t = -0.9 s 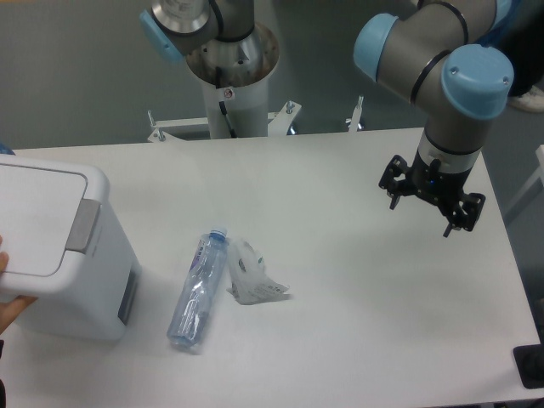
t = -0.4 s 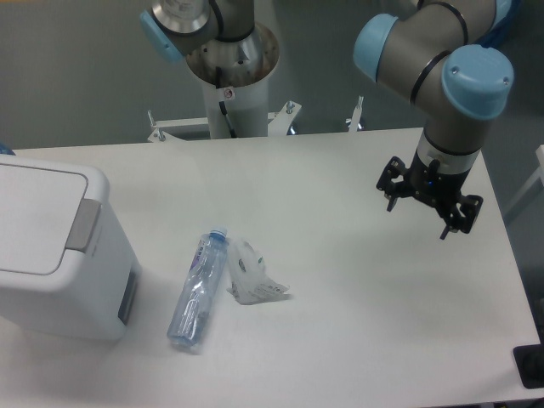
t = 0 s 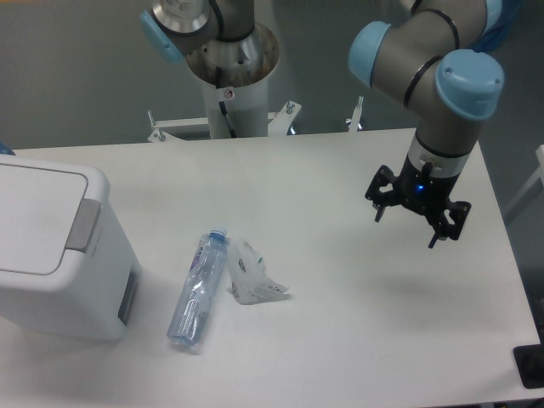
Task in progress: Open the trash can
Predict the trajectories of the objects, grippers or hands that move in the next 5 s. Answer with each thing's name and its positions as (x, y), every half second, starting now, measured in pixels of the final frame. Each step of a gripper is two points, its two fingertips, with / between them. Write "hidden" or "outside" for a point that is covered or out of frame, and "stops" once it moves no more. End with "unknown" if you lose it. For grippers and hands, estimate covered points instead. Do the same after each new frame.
gripper: (432, 244)/(383, 220) (411, 253)/(356, 234) (328, 269)/(272, 247) (226, 259)/(168, 232) (174, 241)/(113, 211) (146, 251)/(87, 219) (149, 263)/(90, 232) (149, 263)/(92, 232) (149, 265)/(92, 234) (150, 266)/(92, 236) (172, 271)/(111, 241)

